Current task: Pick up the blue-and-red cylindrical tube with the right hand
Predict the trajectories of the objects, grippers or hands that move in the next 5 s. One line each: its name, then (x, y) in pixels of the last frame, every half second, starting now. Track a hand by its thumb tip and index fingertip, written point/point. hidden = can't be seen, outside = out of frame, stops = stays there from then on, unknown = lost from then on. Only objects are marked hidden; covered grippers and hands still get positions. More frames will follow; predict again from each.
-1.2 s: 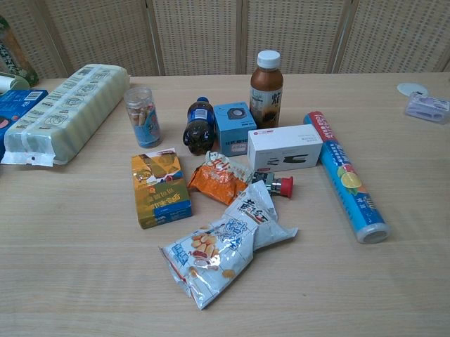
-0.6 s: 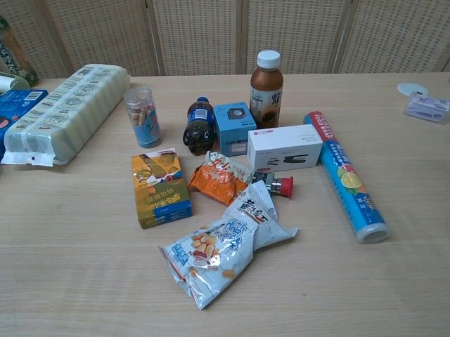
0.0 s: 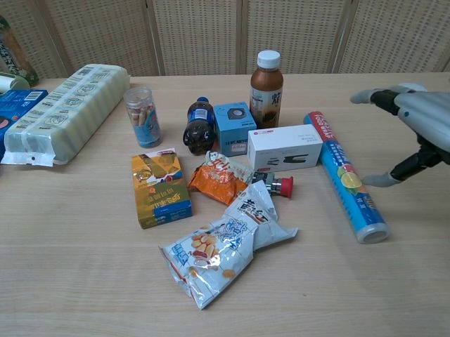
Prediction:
blue-and-red food wrap tube: (345, 176) (345, 176) (345, 176) (365, 165) (372, 162) (372, 163) (372, 162) (373, 162) (375, 166) (376, 169) (381, 157)
right robot hand: (362, 180)/(351, 99) (341, 204)/(338, 132) (340, 204)/(339, 136) (375, 194)/(374, 129) (367, 186)/(365, 124) (346, 179)/(342, 120) (352, 173)/(349, 119) (354, 171)/(350, 120) (350, 168)/(350, 131) (350, 168)/(353, 140) (355, 157)/(360, 128)

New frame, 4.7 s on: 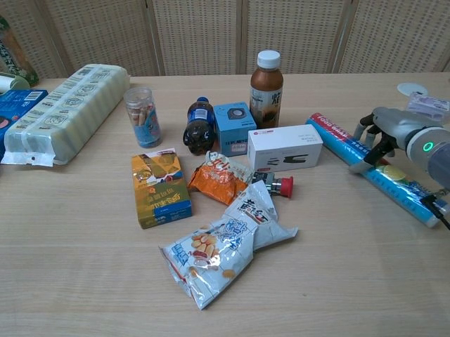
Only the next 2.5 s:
blue-and-red food wrap tube: (376, 168) (384, 149) (394, 102) (409, 33) (419, 7) (420, 4)
right robot hand: (350, 168)/(354, 140) (359, 149)/(364, 120) (371, 106)/(379, 71) (382, 41)/(394, 9) (385, 11)/(398, 0) (385, 6)/(398, 0)

